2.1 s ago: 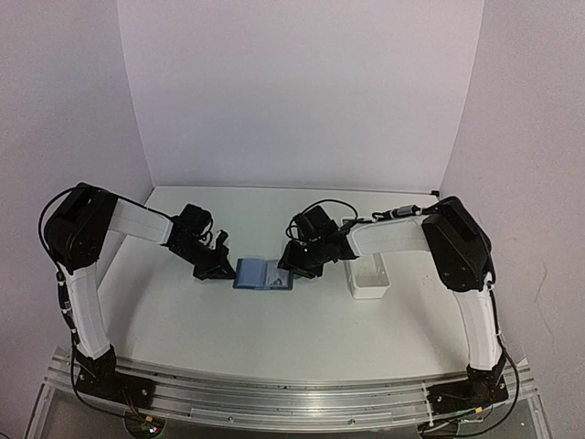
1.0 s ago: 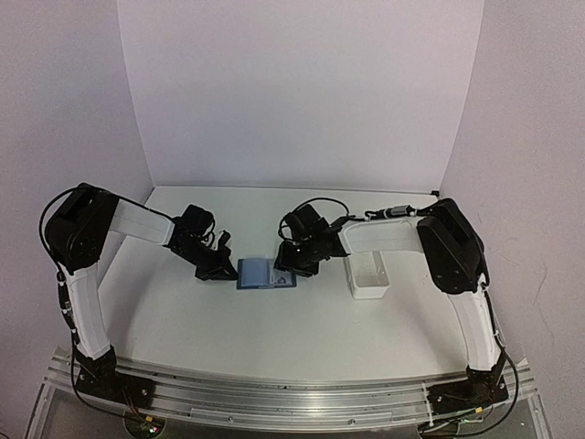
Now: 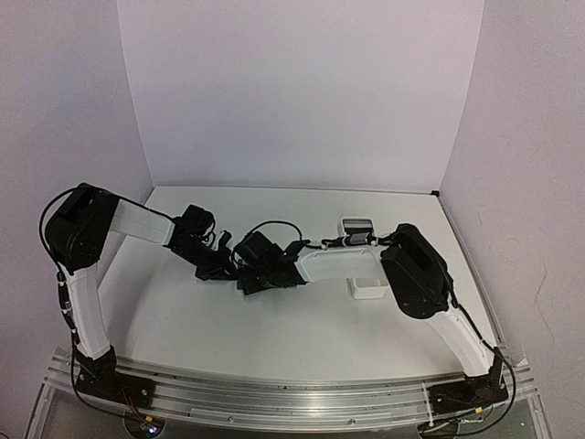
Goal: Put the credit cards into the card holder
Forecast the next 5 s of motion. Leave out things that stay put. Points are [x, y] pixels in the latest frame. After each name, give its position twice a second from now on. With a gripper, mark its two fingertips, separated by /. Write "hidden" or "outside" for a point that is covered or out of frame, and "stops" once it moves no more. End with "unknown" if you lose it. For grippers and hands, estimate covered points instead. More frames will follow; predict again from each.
robot's left gripper: [236, 278]/[237, 278] [237, 278]/[237, 278] [237, 278]/[237, 278] [245, 258]/[248, 258] [254, 273]/[257, 273] [260, 270]/[263, 270] [271, 269]/[273, 270] [280, 281]/[282, 282] [276, 254]/[279, 254] [255, 255]/[261, 256] [249, 257]/[256, 258]
robot's right gripper: [246, 280]/[268, 273] [253, 276]/[268, 272] [264, 273]/[272, 273] [269, 273]/[274, 277] [262, 275]/[268, 280] [266, 269]/[278, 278] [282, 255]/[297, 263] [318, 218]/[335, 222] [354, 212]/[370, 194] [361, 239]/[360, 207] [358, 237]/[354, 207]

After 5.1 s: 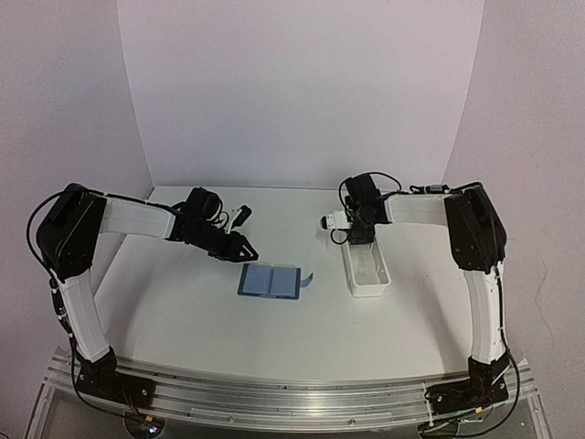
white plastic tray: [364, 257] [364, 255] [364, 255] [364, 254] [364, 253] [363, 251] [362, 246] [359, 240] stops
black credit card: [360, 237] [360, 234] [360, 234] [360, 234] [360, 233] [360, 228] [360, 225] [356, 210] [321, 194] [268, 200] [260, 211]
robot's left gripper: [249, 257]/[256, 257] [249, 257]/[256, 257] [249, 257]/[256, 257] [249, 257]/[256, 258] [249, 258]/[256, 258] [249, 258]/[256, 258] [249, 259]/[256, 259] [249, 259]/[256, 259] [247, 229]/[251, 234] [253, 206]/[250, 210] [255, 204]/[255, 204]
robot's right gripper: [358, 235]/[354, 206] [358, 231]/[355, 203] [355, 224]/[355, 212] [354, 222]/[354, 217] [356, 237]/[354, 207] [357, 232]/[355, 203] [357, 219]/[357, 212] [357, 215]/[357, 215] [316, 167]/[316, 167] [268, 202]/[268, 202] [263, 208]/[263, 208]

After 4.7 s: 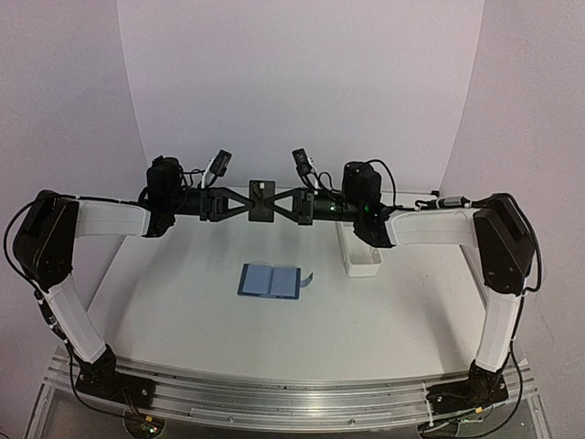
black credit card: [261, 201] [259, 217] [261, 257] [263, 274] [265, 274] [265, 277] [267, 279] [273, 281] [275, 279] [277, 279] [280, 281]
robot's left gripper: [254, 204]/[252, 206] [256, 208]/[256, 208] [255, 264]/[256, 264] [260, 273]/[260, 273] [262, 272]/[262, 272] [262, 276]/[263, 275] [264, 278]/[264, 278] [271, 280]/[272, 279] [273, 279]/[280, 273] [263, 278]/[280, 270] [272, 281]/[288, 271]
robot's right gripper: [265, 202]/[265, 202] [264, 208]/[268, 208] [284, 271]/[295, 274] [291, 279]/[300, 281] stops

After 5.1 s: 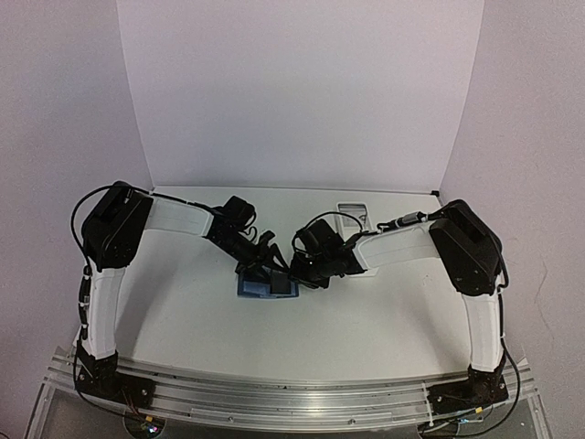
robot's left gripper: [272, 282]/[289, 272] [272, 281]/[289, 270] [265, 275]/[286, 266] [253, 231]/[271, 224] [238, 248]/[250, 245] [232, 248]/[248, 247] [228, 251]/[244, 249] stops
robot's right gripper: [289, 277]/[296, 279] [289, 277]/[296, 279] [289, 279]/[297, 281] [275, 238]/[302, 240] [349, 165]/[377, 152] [358, 220]/[358, 190] [351, 219]/[346, 190] [351, 216]/[347, 187] [350, 215]/[346, 186] [350, 217]/[347, 189] [351, 209]/[348, 185]

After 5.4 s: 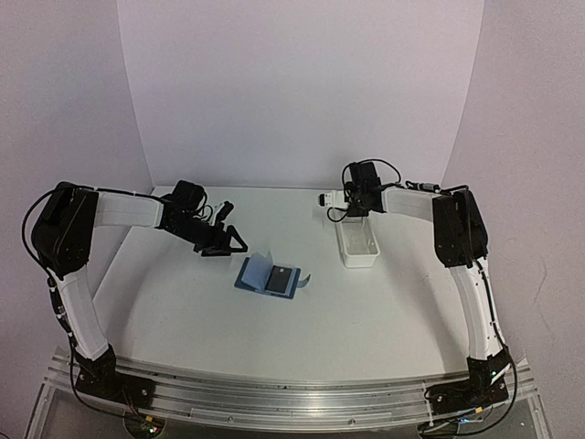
white plastic tray: [356, 232] [356, 232] [356, 231] [355, 226] [354, 219] stops
silver credit card: hidden hidden hidden hidden hidden [344, 138] [295, 188] [257, 223] [248, 230] [259, 250] [261, 264]
robot's left gripper: [230, 253]/[246, 249] [230, 253]/[246, 249] [231, 253]/[246, 250] [231, 253]/[246, 249] [231, 253]/[246, 249] [235, 250]/[248, 247] [243, 220]/[251, 222] [247, 217]/[244, 219] [253, 225]/[253, 225] [263, 252]/[264, 252] [265, 260]/[266, 260]
robot's right gripper: [349, 200]/[349, 199] [350, 215]/[349, 187] [349, 218]/[348, 190] [353, 203]/[353, 193] [352, 197]/[352, 197] [349, 163]/[349, 163] [305, 180]/[305, 180] [253, 227]/[253, 227] [257, 232]/[263, 232] [284, 272]/[299, 276] [292, 279]/[306, 280]

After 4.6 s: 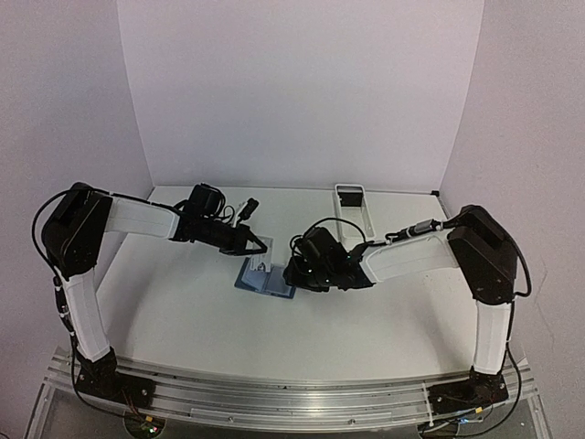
silver credit card: [261, 254] [261, 266] [258, 266] [263, 273] [260, 275] [261, 275] [261, 275] [262, 277] [262, 278] [263, 279] [266, 281]
robot's left gripper: [265, 250]/[265, 250] [265, 262]/[265, 262] [262, 262]/[263, 262] [266, 269]/[266, 268] [260, 272]/[260, 272] [262, 269]/[262, 269] [263, 270]/[263, 270] [265, 271]/[265, 270] [267, 275]/[267, 275] [263, 275]/[263, 275] [268, 277]/[269, 277]

